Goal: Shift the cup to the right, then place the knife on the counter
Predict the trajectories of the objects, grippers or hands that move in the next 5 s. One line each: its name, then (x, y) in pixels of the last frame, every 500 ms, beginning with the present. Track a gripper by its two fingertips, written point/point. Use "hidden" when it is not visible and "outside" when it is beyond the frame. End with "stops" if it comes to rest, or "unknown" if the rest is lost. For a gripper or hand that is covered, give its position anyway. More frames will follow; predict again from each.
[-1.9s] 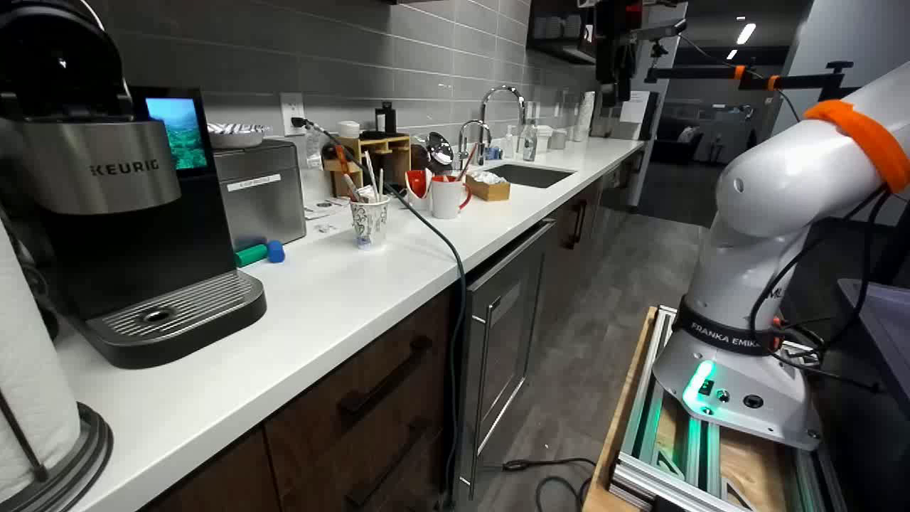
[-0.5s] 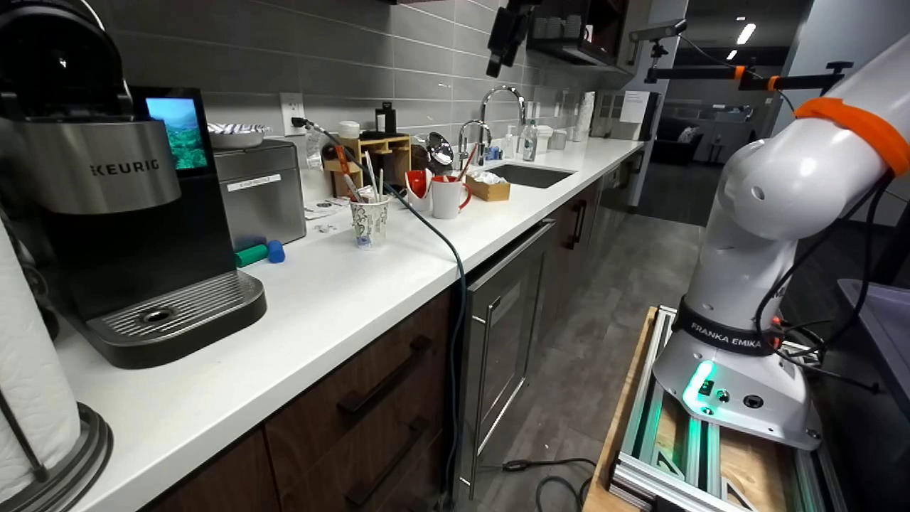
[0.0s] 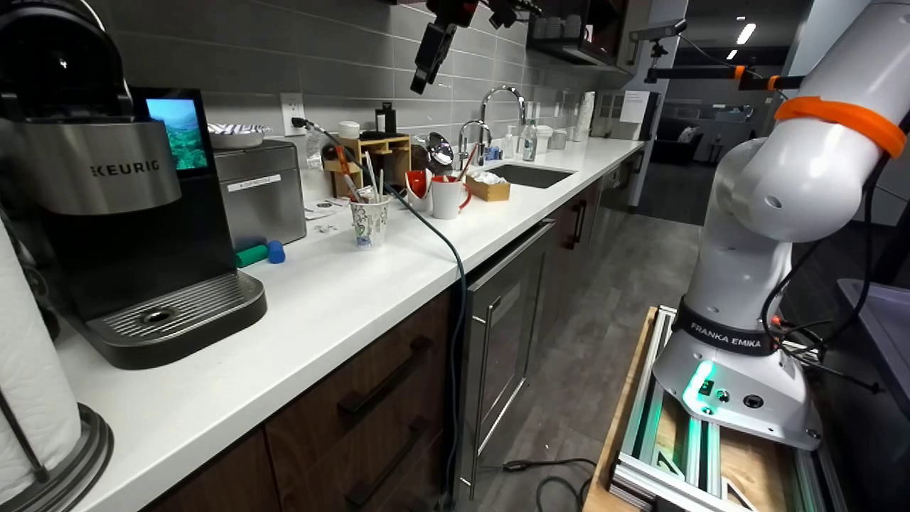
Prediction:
patterned paper cup: (370, 222) (370, 222) (370, 222) (370, 222) (370, 222) (370, 222) (370, 222) (370, 222) (369, 222) (368, 220) (366, 187)
white plastic knife: (374, 195) (374, 195) (374, 195) (374, 195) (374, 195) (374, 195) (374, 195) (374, 195) (372, 195) (369, 194) (370, 164)
white plastic utensil: (377, 203) (377, 203) (377, 203) (377, 203) (377, 203) (377, 203) (377, 203) (377, 203) (376, 203) (373, 201) (373, 170)
gripper: (427, 81)/(418, 91) (431, 82)/(417, 90) (435, 142)/(411, 144) (426, 166)/(397, 163) (434, 177)/(400, 171) (428, 192)/(390, 185) (420, 199)/(382, 191) (405, 207)/(385, 203) (395, 206)/(389, 205) (385, 196)/(383, 196) (382, 162)/(380, 162)

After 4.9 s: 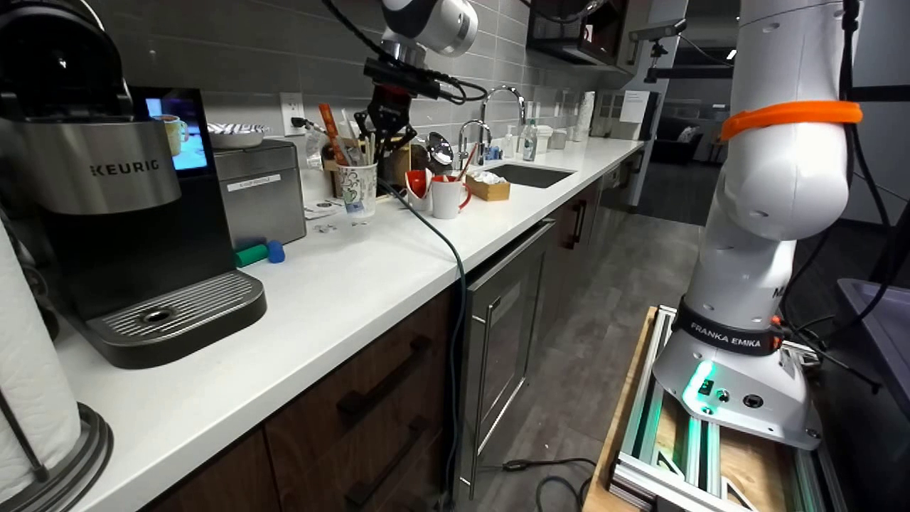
patterned paper cup: (358, 189) (417, 172) (430, 173) (427, 171) (414, 167) (402, 163) (393, 169) (386, 177) (387, 189) (389, 199) (391, 198)
white plastic knife: (363, 166) (423, 149) (437, 150) (433, 149) (420, 145) (406, 141) (397, 149) (390, 157) (391, 169) (392, 181) (392, 181)
white plastic utensil: (365, 172) (424, 155) (438, 156) (434, 154) (421, 150) (407, 146) (398, 153) (391, 162) (393, 174) (394, 185) (394, 185)
gripper: (379, 168)/(377, 167) (437, 154)/(436, 153) (456, 157)/(455, 156) (441, 159)/(440, 158) (425, 147)/(424, 147) (419, 145)/(417, 144) (407, 147)/(406, 146) (400, 162)/(399, 161) (399, 174)/(398, 173) (401, 179)/(394, 175) (409, 157)/(387, 145)

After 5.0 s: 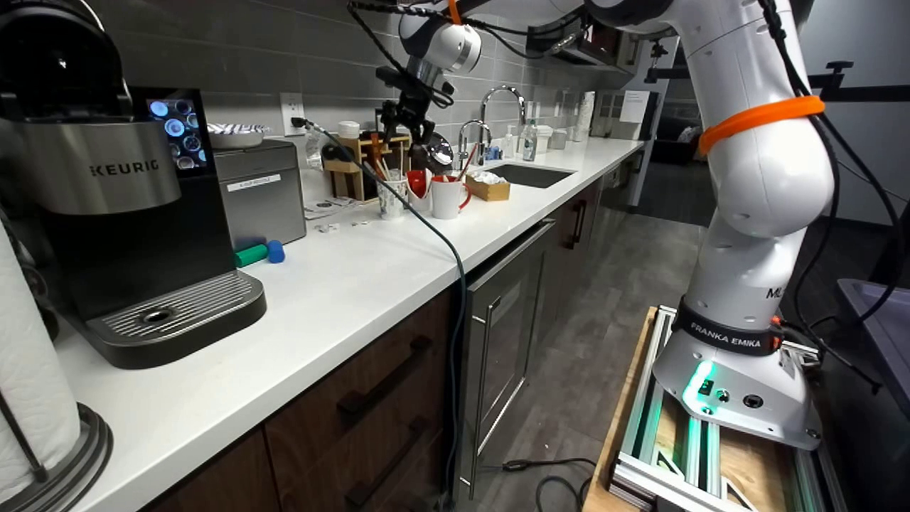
gripper: (409, 157)/(387, 145) (423, 145)/(391, 135) (417, 149)/(382, 145) (410, 151)/(376, 146) (404, 158)/(380, 156) (400, 161)/(378, 159) (391, 164)/(385, 164) (389, 160)/(389, 160) (399, 150)/(383, 150) (402, 149)/(378, 148) (399, 147)/(364, 145)

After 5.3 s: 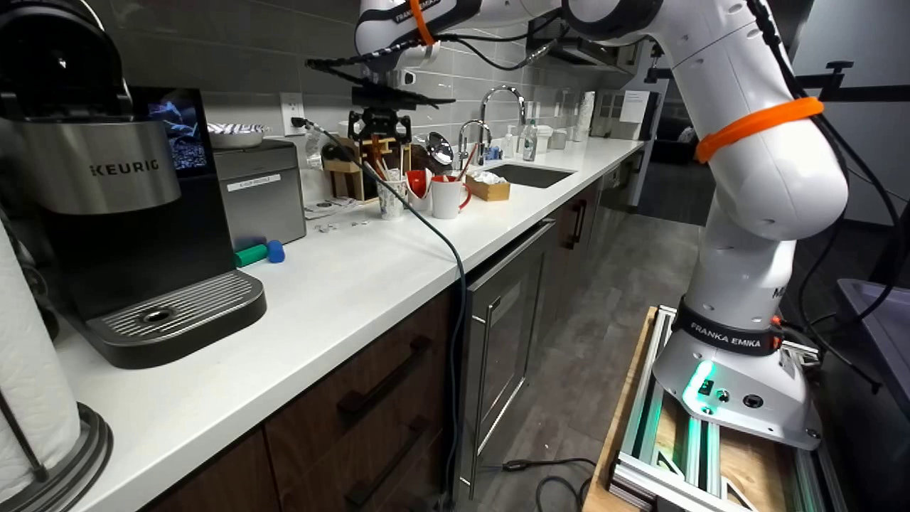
white plastic knife: (392, 181) (392, 181) (391, 181) (380, 179) (380, 165) (380, 149) (359, 134) (319, 150) (308, 182) (326, 213) (344, 244)
white plastic utensil: (394, 185) (394, 185) (392, 185) (382, 181) (381, 166) (381, 150) (360, 135) (321, 151) (312, 182) (331, 212) (350, 242)
gripper: (398, 157)/(363, 155) (394, 164)/(374, 164) (392, 166)/(380, 166) (384, 160)/(381, 160) (384, 144)/(381, 144) (386, 133)/(383, 133) (372, 112)/(369, 111) (337, 127)/(334, 125) (344, 170)/(341, 168) (374, 193)/(371, 191) (361, 191)/(356, 188)

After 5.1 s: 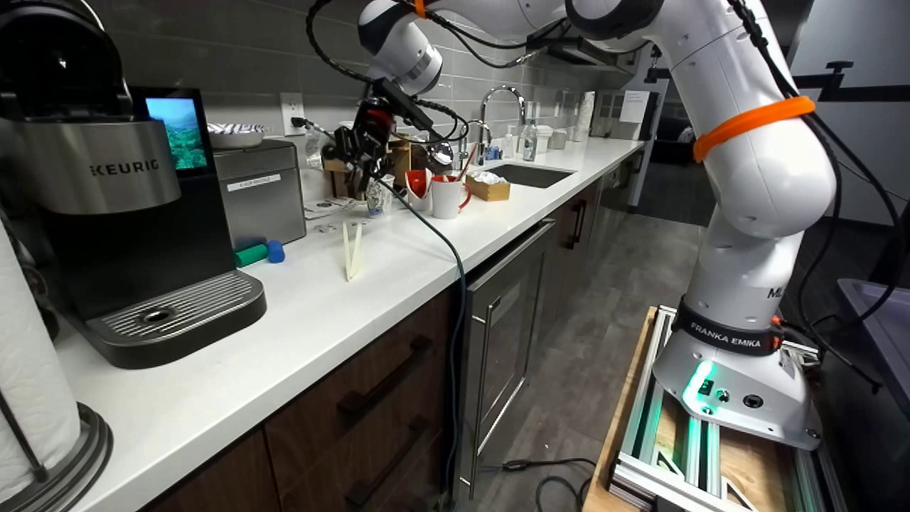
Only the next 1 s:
gripper: (362, 194)/(351, 187) (379, 187)/(347, 171) (385, 157)/(350, 146)

